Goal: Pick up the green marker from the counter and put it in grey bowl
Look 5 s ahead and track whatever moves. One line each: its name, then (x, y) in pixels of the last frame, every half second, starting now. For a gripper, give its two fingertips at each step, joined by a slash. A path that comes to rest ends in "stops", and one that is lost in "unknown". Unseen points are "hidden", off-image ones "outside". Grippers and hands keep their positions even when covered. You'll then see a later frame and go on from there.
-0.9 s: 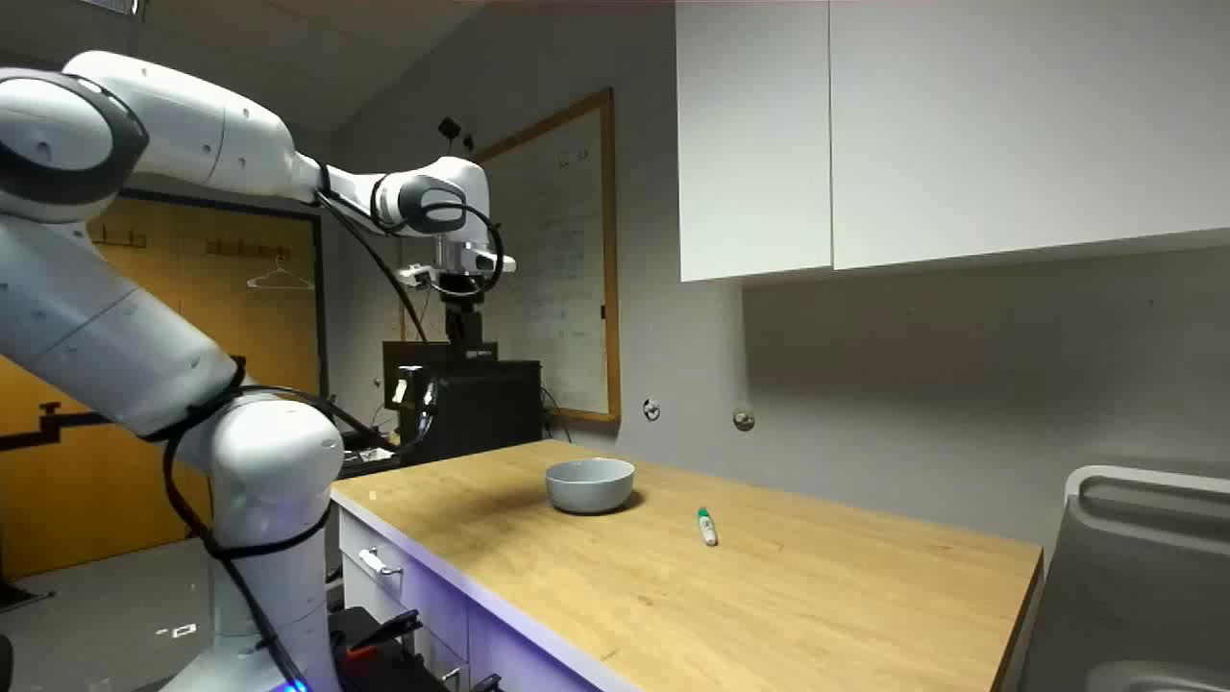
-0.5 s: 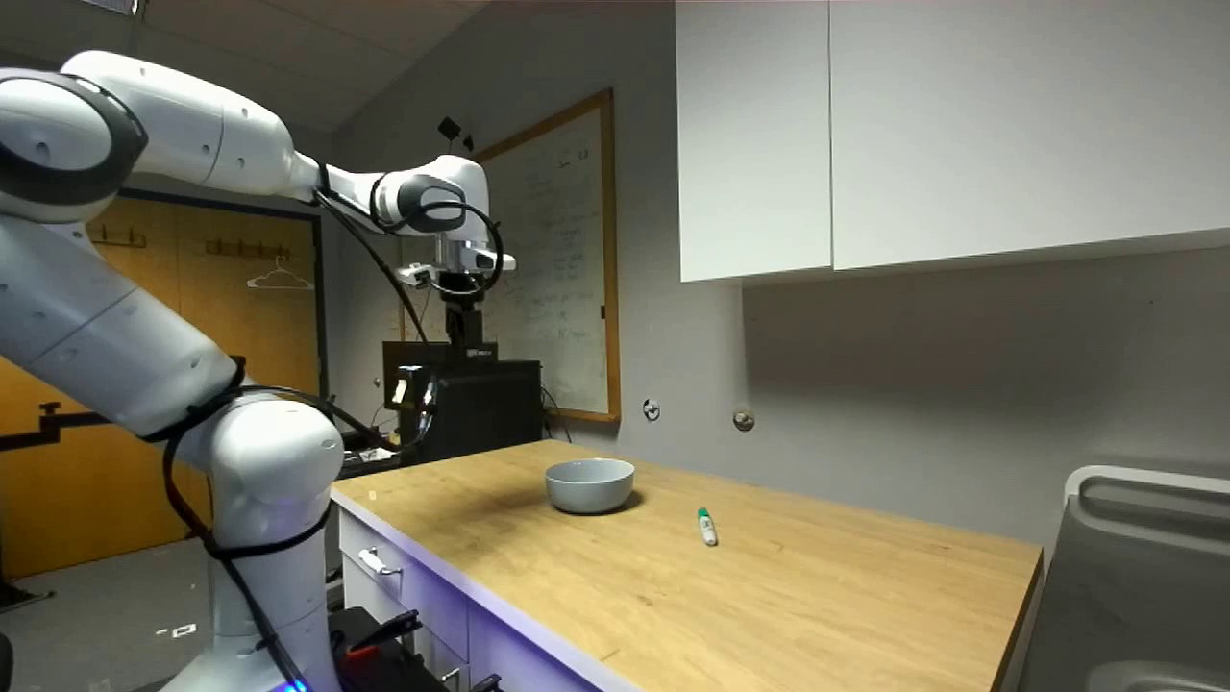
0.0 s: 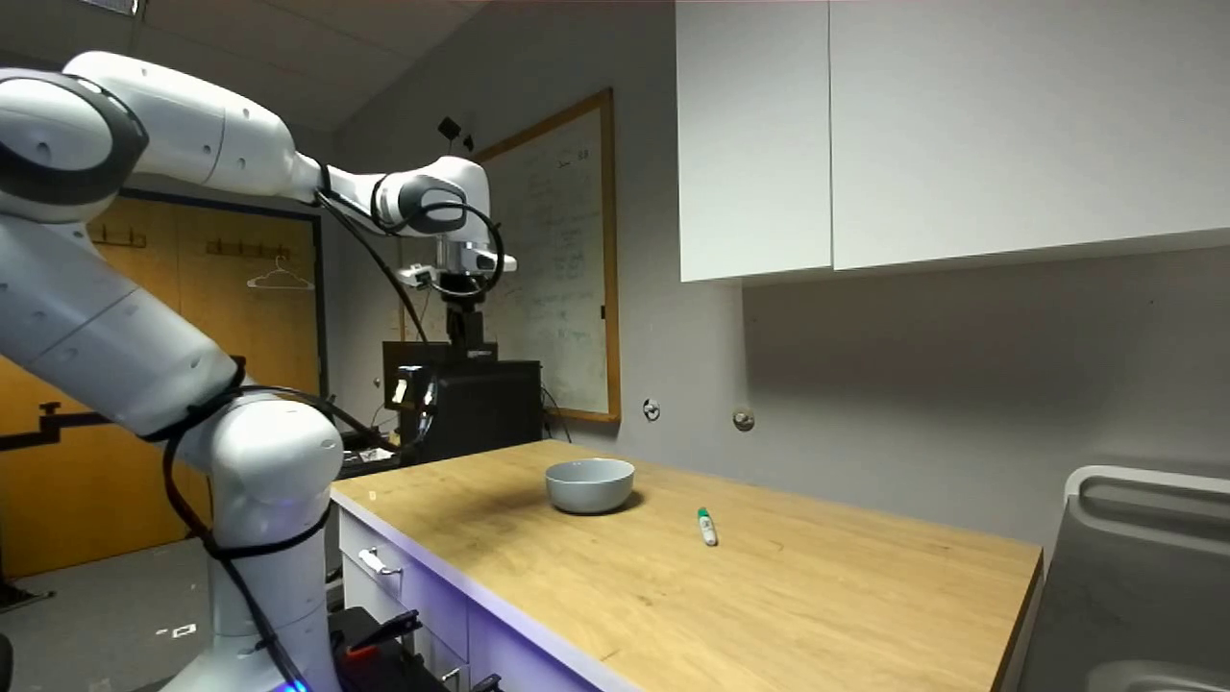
green marker: (707, 527) (707, 527) (707, 527) (707, 527) (707, 527) (707, 527) (707, 527) (701, 525) (697, 522) (681, 477) (648, 414)
gripper: (472, 367)/(459, 357) (496, 377)/(483, 367) (557, 397)/(538, 386) (614, 418)/(580, 406) (671, 451)/(629, 438) (713, 473)/(667, 459) (719, 515)/(671, 498) (709, 535)/(673, 521) (696, 533)/(685, 529) (686, 500)/(677, 496) (643, 411)/(638, 409)

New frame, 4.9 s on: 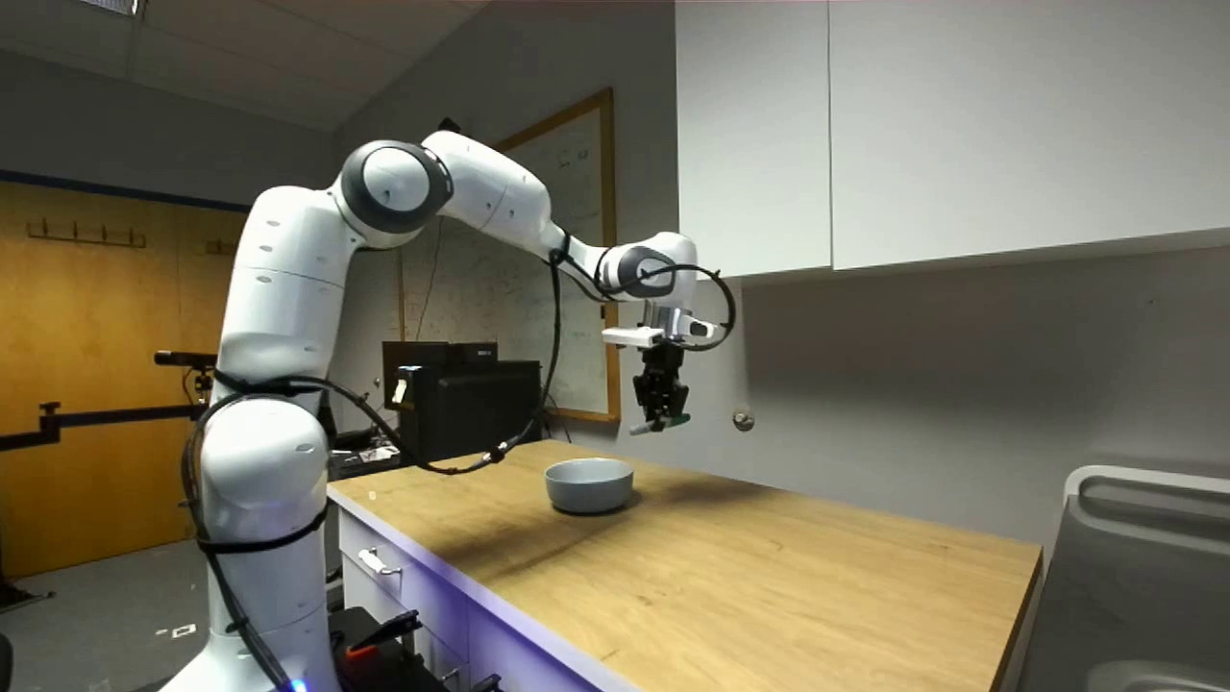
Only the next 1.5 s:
green marker: (659, 425) (619, 389) (619, 432) (612, 469)
gripper: (658, 433)/(652, 430) (613, 395)/(611, 392) (612, 439)/(613, 436) (607, 467)/(610, 464)

